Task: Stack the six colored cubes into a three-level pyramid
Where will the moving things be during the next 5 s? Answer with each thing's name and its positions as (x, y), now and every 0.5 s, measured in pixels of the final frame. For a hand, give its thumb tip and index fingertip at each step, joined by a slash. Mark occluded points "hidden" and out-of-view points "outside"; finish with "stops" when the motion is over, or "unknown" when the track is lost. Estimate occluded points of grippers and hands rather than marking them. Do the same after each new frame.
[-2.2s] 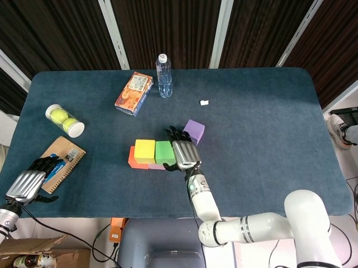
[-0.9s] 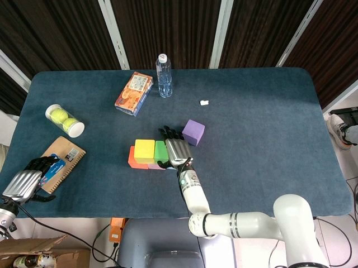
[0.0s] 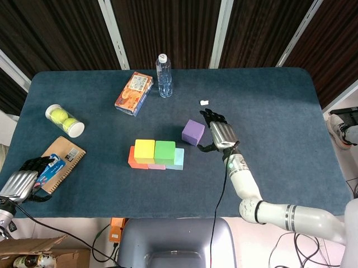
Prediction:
purple cube: (193, 132) (193, 132) (193, 132) (193, 133) (199, 132) (225, 146) (227, 149) (228, 152) stops
left robot hand: (51, 196)/(54, 160) (46, 192)/(47, 155) (44, 186)/(42, 151) (44, 186)/(42, 151) (46, 188)/(44, 151) (50, 192)/(50, 155) (50, 194)/(51, 157) (50, 194)/(51, 157) (51, 193)/(51, 157) (56, 189)/(55, 153) (59, 187)/(60, 151)
right robot hand: (197, 145)/(200, 111) (210, 138)/(200, 108) (201, 142)/(189, 114) (199, 143)/(188, 119) (202, 143)/(196, 118) (228, 158)/(225, 130) (230, 162)/(227, 134) (231, 164)/(226, 135) (233, 160)/(224, 130) (242, 160)/(230, 132) (236, 162)/(224, 136)

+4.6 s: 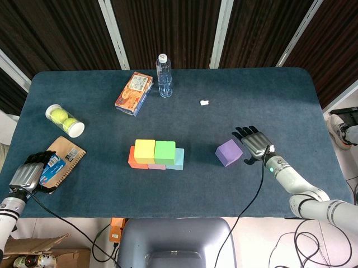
purple cube: (229, 153) (229, 153) (228, 154) (223, 141) (201, 134) (179, 137) (171, 141) (166, 141) (157, 144) (156, 145) (153, 145)
left robot hand: (56, 188)/(56, 152) (60, 186)/(60, 151) (61, 189)/(62, 153) (60, 192)/(61, 156) (55, 195)/(55, 159) (48, 195)/(47, 159) (43, 195)/(41, 159) (40, 195)/(38, 160) (38, 196)/(36, 160) (36, 196)/(33, 161) (35, 197)/(32, 161)
right robot hand: (244, 160)/(232, 133) (234, 162)/(222, 137) (232, 161)/(224, 140) (225, 151)/(222, 128) (202, 145)/(203, 119) (180, 149)/(182, 123) (171, 153)/(175, 126) (165, 154)/(170, 128) (157, 156)/(162, 131) (154, 157)/(160, 132) (153, 158)/(159, 126)

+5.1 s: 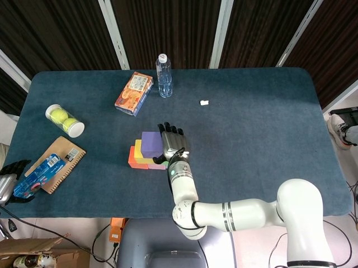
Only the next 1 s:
left robot hand: (35, 197)/(31, 161) (33, 197)/(28, 159) (31, 208)/(19, 169)
right robot hand: (153, 158)/(158, 125) (173, 153)/(174, 116) (239, 171)/(237, 133)

